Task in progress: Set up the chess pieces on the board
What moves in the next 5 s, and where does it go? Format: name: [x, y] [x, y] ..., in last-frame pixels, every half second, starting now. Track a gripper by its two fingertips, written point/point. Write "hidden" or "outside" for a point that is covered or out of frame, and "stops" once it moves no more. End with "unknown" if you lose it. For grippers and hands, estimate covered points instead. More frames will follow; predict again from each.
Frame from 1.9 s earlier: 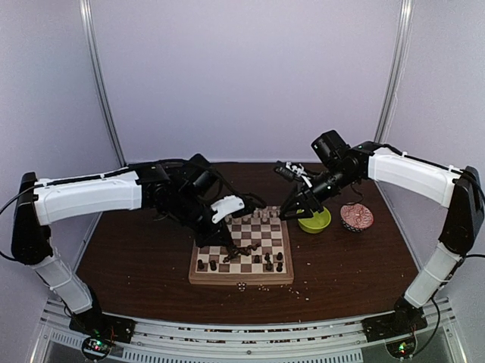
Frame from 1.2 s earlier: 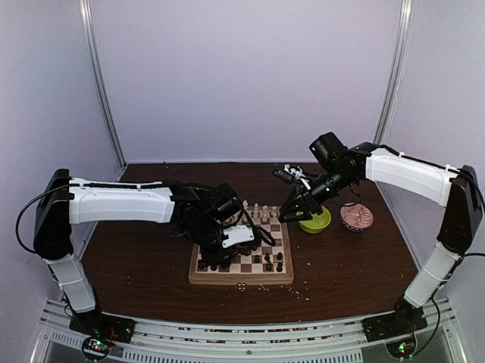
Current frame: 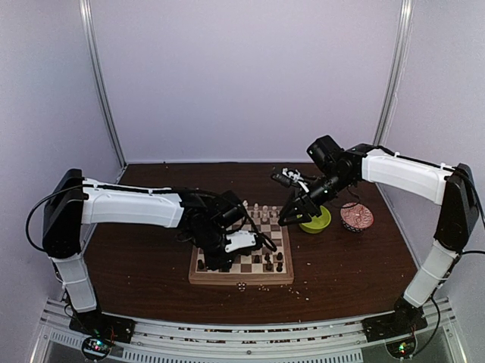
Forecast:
dark pawn: [254, 247] [254, 247] [254, 247] [254, 247] [255, 247] [285, 251] [317, 255] [332, 251] [339, 244] [337, 239] [334, 234]
tall dark chess piece: hidden hidden [231, 256] [231, 256] [231, 256] [238, 254] [242, 254] stops
tall dark chess piece: [242, 251] [242, 251] [242, 251] [243, 251] [245, 251] [262, 247] [274, 244] stops
dark pawn: [247, 250] [247, 250] [247, 250] [247, 250] [248, 250] [268, 248] [283, 247] stops
left gripper: [230, 266]/[218, 268] [231, 257]/[221, 260] [232, 248]/[224, 252] [235, 251]/[227, 254] [237, 255]/[229, 257] [234, 249]/[227, 250] [234, 247]/[227, 247] [235, 244]/[227, 245] [234, 239]/[226, 240] [234, 234]/[226, 235] [234, 230]/[226, 231]
right gripper: [279, 220]/[281, 225] [279, 220]/[282, 225] [280, 221]/[282, 225] [280, 220]/[283, 225] [281, 220]/[283, 225] [281, 220]/[283, 225] [281, 220]/[283, 225] [298, 224]/[301, 228] [319, 228]/[323, 232] [326, 231]/[331, 235] [330, 233]/[337, 237]

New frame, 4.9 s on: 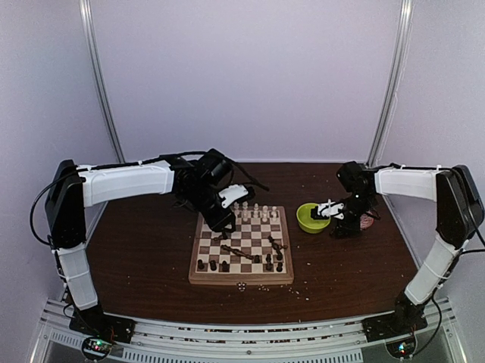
left gripper: [234, 230]/[226, 231] [234, 230]/[226, 231] [234, 231]/[226, 231] [234, 231]/[226, 231] [224, 217]/[216, 220] [214, 204]/[206, 209] stops
right gripper: [331, 234]/[337, 237] [329, 232]/[336, 236] [329, 231]/[335, 234] [330, 233]/[336, 236] [300, 231]/[305, 234] [269, 229]/[273, 232] [270, 239]/[275, 242] [271, 246]/[277, 248] [275, 245]/[280, 248] [278, 244]/[283, 247] [282, 244]/[286, 246]

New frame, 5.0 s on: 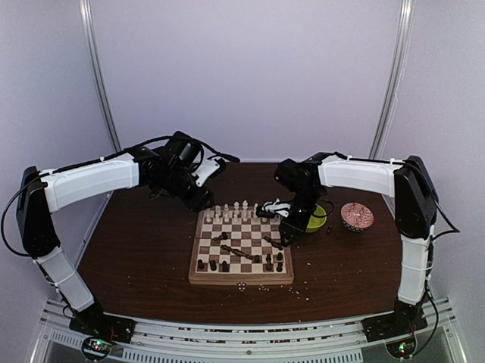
tall dark chess piece: [273, 242] [270, 242] [268, 243] [268, 244] [267, 243] [265, 237] [262, 232] [262, 233] [262, 234] [250, 232] [259, 257]
dark pawn: [283, 246] [278, 247] [277, 246] [279, 246] [278, 245] [276, 242] [274, 238] [274, 238] [274, 238] [274, 239] hidden
left gripper: [214, 204]/[206, 209] [214, 204]/[206, 209] [214, 204]/[206, 209] [219, 201]/[212, 207] [228, 202]/[222, 207] [240, 214]/[235, 218] [253, 226]/[248, 230] [261, 231]/[258, 234] [261, 231]/[258, 234] [251, 230]/[248, 234] [261, 256]/[256, 259]
right gripper: [282, 244]/[286, 246] [275, 248]/[280, 250] [274, 246]/[279, 248] [276, 247]/[282, 250] [275, 246]/[280, 248] [273, 241]/[277, 244] [271, 237]/[275, 240] [271, 237]/[275, 240] [271, 237]/[275, 240] [275, 237]/[278, 241] [276, 237]/[279, 241]

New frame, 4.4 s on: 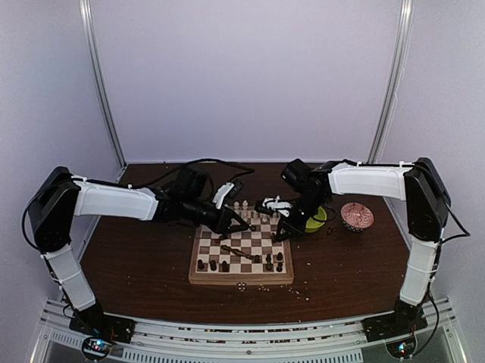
tall dark chess piece: [248, 227] [257, 252] hidden hidden hidden hidden hidden [257, 264] stops
dark pawn: [274, 239] hidden hidden hidden hidden hidden hidden [264, 215] [264, 214] [267, 213] [279, 218]
left gripper: [249, 225]/[246, 229] [259, 251]/[254, 254] [262, 263]/[256, 266] [261, 267]/[254, 269] [261, 268]/[254, 270] [263, 264]/[253, 267] [261, 241]/[250, 247] [260, 222]/[250, 229] [263, 219]/[255, 225] [261, 217]/[255, 222] [235, 221]/[229, 226]
right gripper: [274, 237]/[278, 241] [275, 237]/[279, 241] [276, 237]/[280, 240] [276, 237]/[280, 240] [276, 237]/[280, 240] [275, 235]/[279, 238] [271, 222]/[274, 226] [267, 213]/[270, 216] [267, 213]/[269, 216] [269, 212]/[271, 216] [281, 217]/[284, 221]

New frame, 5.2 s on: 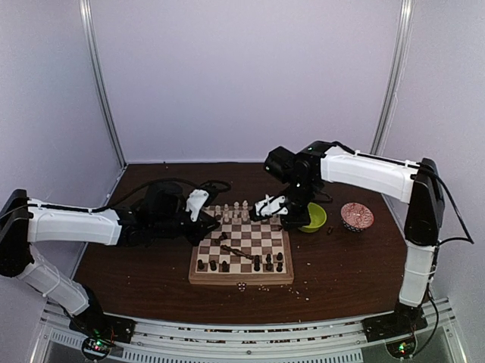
dark pawn: [226, 248] [230, 248] [245, 246] [245, 245] [248, 244] [246, 244] [241, 241] [243, 241] [243, 241] [243, 241] hidden
dark pawn: [281, 228] hidden hidden hidden [282, 242] stops
left gripper: [220, 223]/[213, 228] [213, 226]/[206, 232] [211, 228]/[204, 233] [214, 226]/[207, 232] [229, 225]/[222, 230] [239, 235]/[231, 239] [238, 236]/[230, 240] [237, 234]/[231, 238] [243, 226]/[237, 231] [241, 233]/[234, 238] [243, 253]/[235, 257]
right gripper: [282, 225]/[286, 229] [275, 249]/[280, 253] [274, 247]/[279, 251] [274, 234]/[278, 238] [272, 212]/[275, 215] [247, 229]/[250, 233] [251, 230]/[255, 234] [283, 231]/[287, 235] [281, 242]/[285, 246] [281, 242]/[285, 246] [287, 232]/[290, 236]

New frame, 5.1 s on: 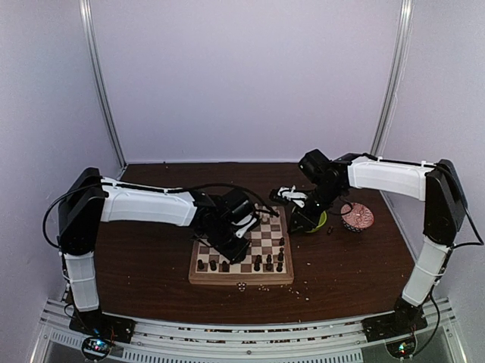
tall dark chess piece: hidden hidden [248, 228] [254, 213] [254, 213] [254, 212] [258, 209] [255, 222] [245, 247] [238, 259] [235, 262]
dark pawn: hidden hidden hidden [247, 222] [248, 222] [248, 222] [247, 224] [222, 207] [206, 192] [204, 193] [202, 196]
left gripper: [244, 258]/[236, 262] [244, 248]/[237, 253] [244, 236]/[238, 242] [249, 223]/[244, 229] [251, 224]/[246, 229] [251, 224]/[246, 229] [247, 228]/[243, 233] [223, 212]/[218, 217] [208, 198]/[204, 203] [206, 199]/[201, 204] [204, 201]/[199, 206]
right gripper: [288, 229]/[292, 233] [286, 218]/[290, 221] [283, 205]/[286, 208] [264, 202]/[267, 206] [259, 204]/[261, 208] [257, 203]/[259, 207] [259, 202]/[261, 205] [255, 217]/[258, 221] [243, 244]/[246, 248] [236, 257]/[240, 261] [233, 261]/[237, 265]

